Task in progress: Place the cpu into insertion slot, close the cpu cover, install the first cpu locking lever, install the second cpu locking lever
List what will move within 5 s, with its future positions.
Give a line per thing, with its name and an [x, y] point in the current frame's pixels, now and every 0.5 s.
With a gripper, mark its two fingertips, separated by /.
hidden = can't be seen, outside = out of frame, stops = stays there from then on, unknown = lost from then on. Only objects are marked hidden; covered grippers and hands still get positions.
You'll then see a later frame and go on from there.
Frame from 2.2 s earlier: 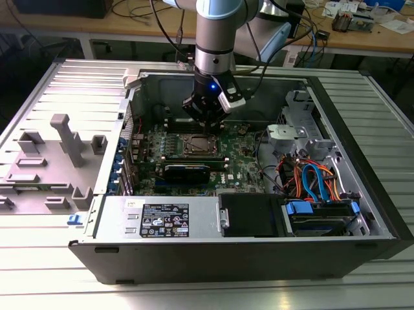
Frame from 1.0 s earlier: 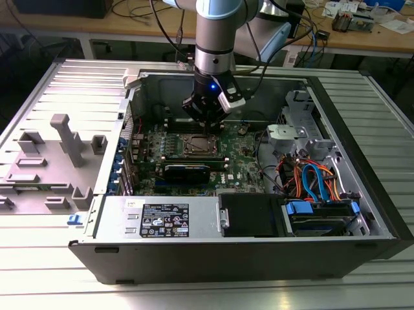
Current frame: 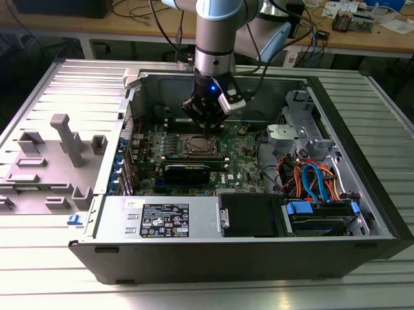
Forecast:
gripper: [207, 133]/[206, 133] [208, 134]/[208, 134] [208, 133]/[208, 133] [208, 132]/[208, 132] [208, 135]/[208, 135] [209, 140]/[209, 140] [209, 142]/[209, 142] [209, 142]/[209, 142] [209, 142]/[209, 142] [210, 142]/[209, 142] [210, 138]/[210, 138]

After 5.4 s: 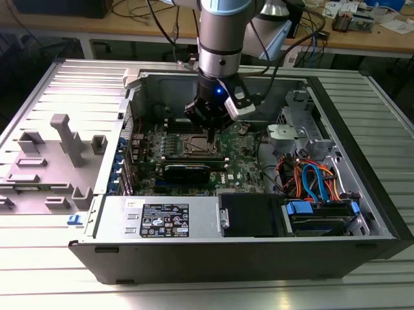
gripper: [211, 140]/[210, 140] [211, 142]/[210, 142] [211, 143]/[210, 143] [207, 145]/[207, 145] [204, 145]/[203, 145] [199, 146]/[199, 146] [193, 146]/[193, 147] [192, 146]/[192, 146] [192, 147]/[192, 147] [190, 147]/[190, 147] [188, 147]/[187, 147]

